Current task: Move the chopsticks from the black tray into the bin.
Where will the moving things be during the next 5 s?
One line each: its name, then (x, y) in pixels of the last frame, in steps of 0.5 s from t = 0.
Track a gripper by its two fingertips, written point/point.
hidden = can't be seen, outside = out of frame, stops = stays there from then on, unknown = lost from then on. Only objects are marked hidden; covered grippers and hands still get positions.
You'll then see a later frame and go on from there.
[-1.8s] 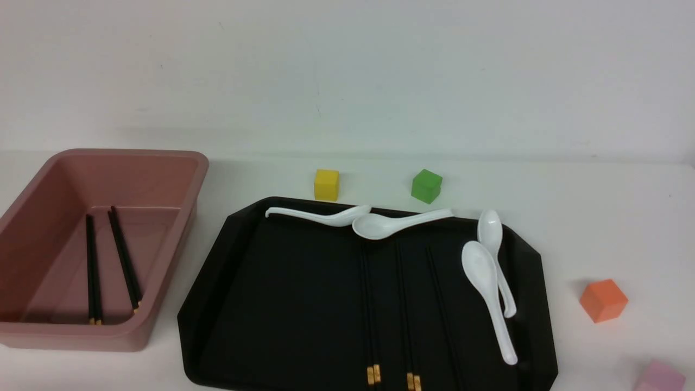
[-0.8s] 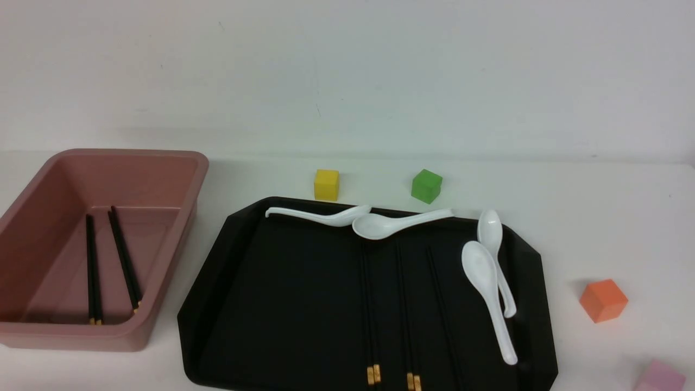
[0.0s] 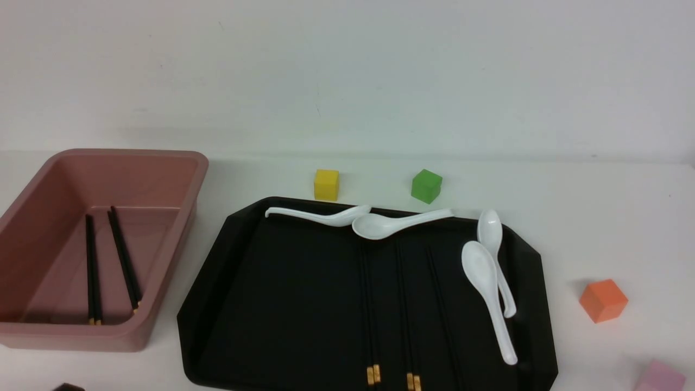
pair of black chopsticks with gold ends: (368, 310) (368, 310) (368, 310) (368, 310) (368, 310) (367, 310) (329, 267) (173, 223) (77, 217) (102, 252) (107, 268)
robot's left gripper: outside (73, 340)/(73, 340) (196, 384)/(196, 384) (323, 345)/(353, 339) (357, 338)/(388, 334) (356, 348)/(375, 345) (365, 310)/(378, 308) (135, 213)/(150, 211) (69, 241)/(82, 236) (97, 268)/(111, 262) (71, 239)/(84, 235)

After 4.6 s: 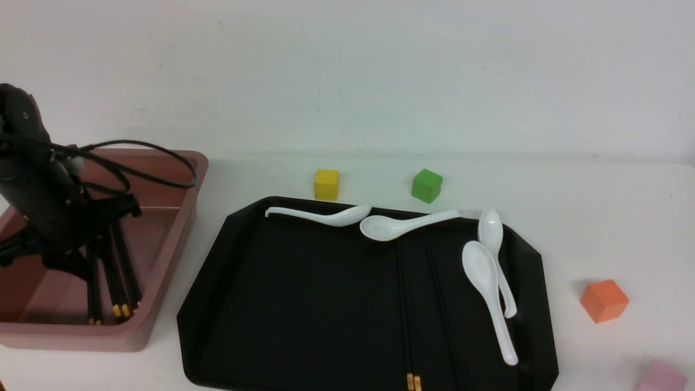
robot's left gripper: (93, 275)/(113, 266) (61, 215)/(62, 214) (88, 253)/(88, 253) (30, 332)/(30, 332) (19, 336)/(19, 336) (5, 293)/(5, 293) outside outside stops

